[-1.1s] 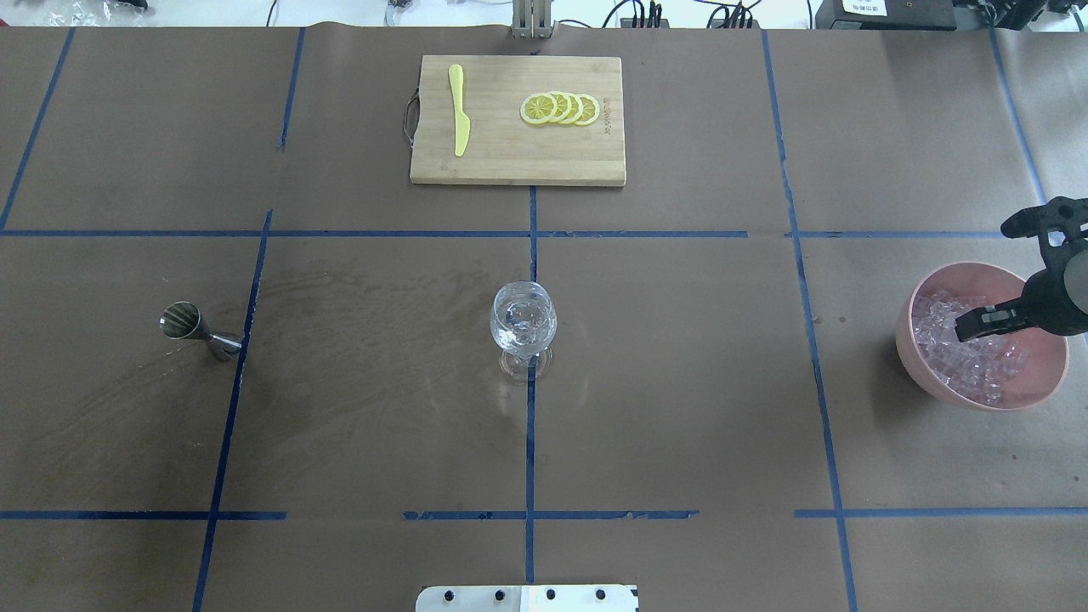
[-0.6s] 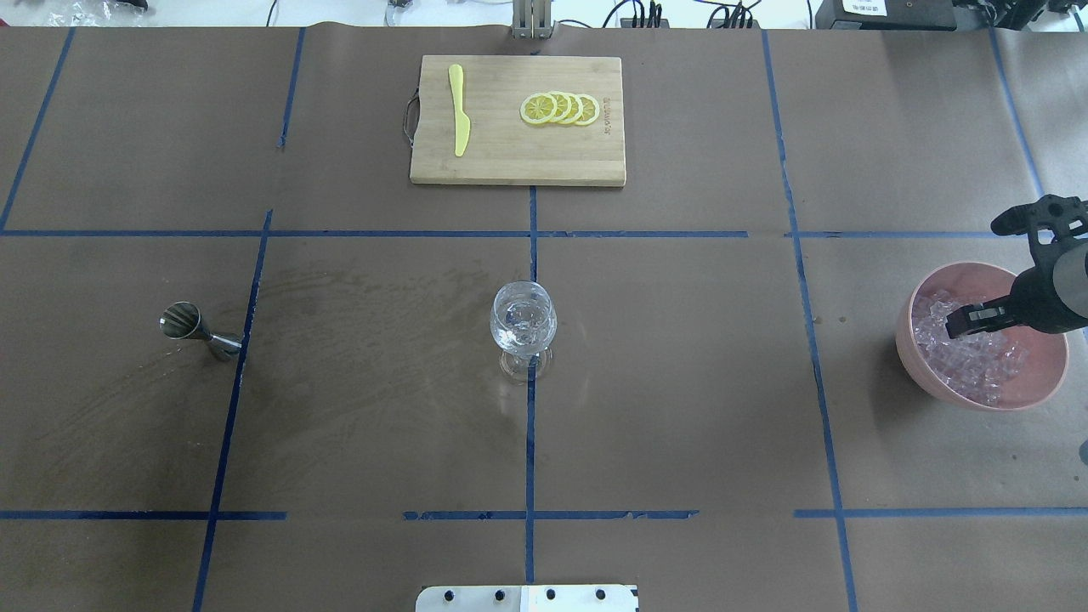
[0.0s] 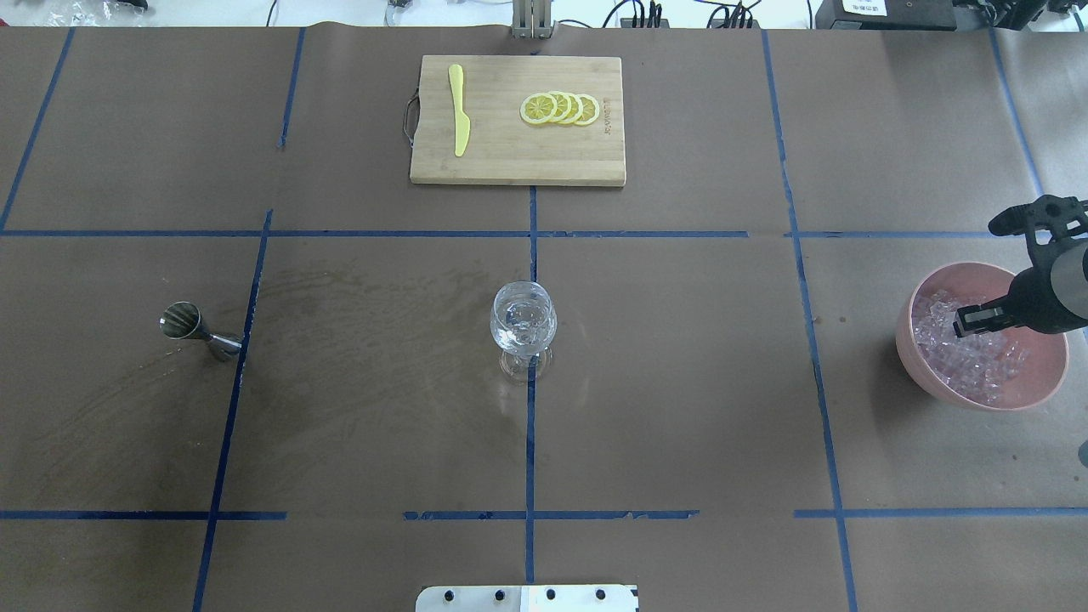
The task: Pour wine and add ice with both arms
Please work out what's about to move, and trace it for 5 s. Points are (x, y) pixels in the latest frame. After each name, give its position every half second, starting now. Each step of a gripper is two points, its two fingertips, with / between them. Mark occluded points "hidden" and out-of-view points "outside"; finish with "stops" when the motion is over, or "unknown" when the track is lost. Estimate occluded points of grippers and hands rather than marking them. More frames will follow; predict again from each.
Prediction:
clear ice cube: (959, 330) (914, 283) (870, 236) (745, 240) (587, 265) (532, 279) (517, 289) (517, 307) (519, 314) stops
robot's right gripper: (958, 328)/(974, 326) (956, 302)/(972, 299) (880, 226)/(898, 223) (727, 223)/(746, 221) (576, 257)/(595, 256) (491, 265)/(510, 266) (502, 280)/(521, 280) (502, 297)/(528, 297) (493, 299)/(545, 299) (523, 267)/(604, 262) (686, 210)/(764, 193)

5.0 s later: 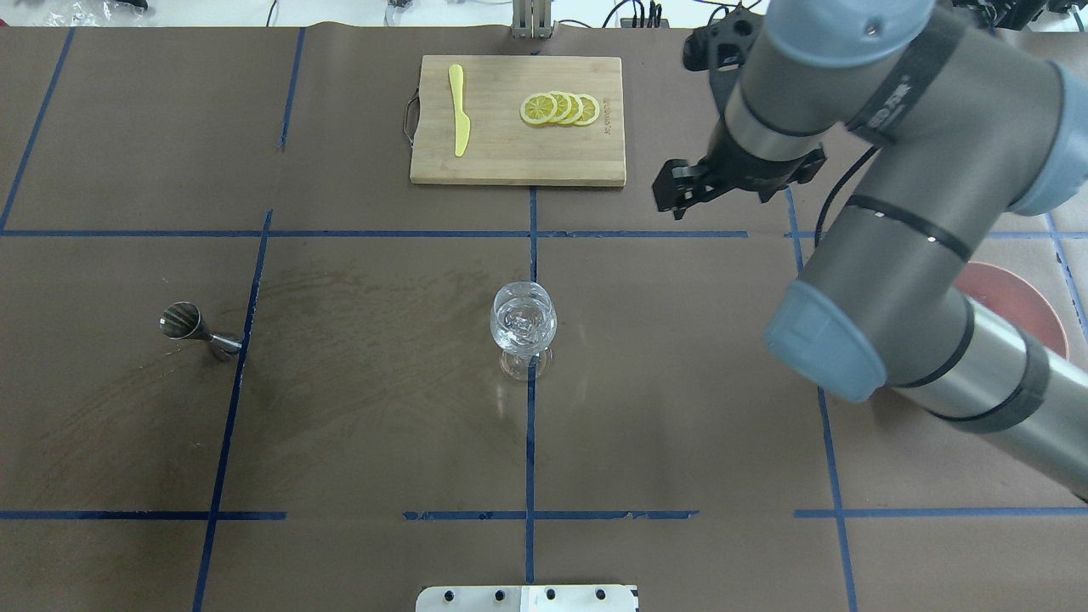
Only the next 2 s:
robot's right gripper: (686, 210)/(764, 193) (896, 201)/(968, 181) (1063, 258)/outside outside outside

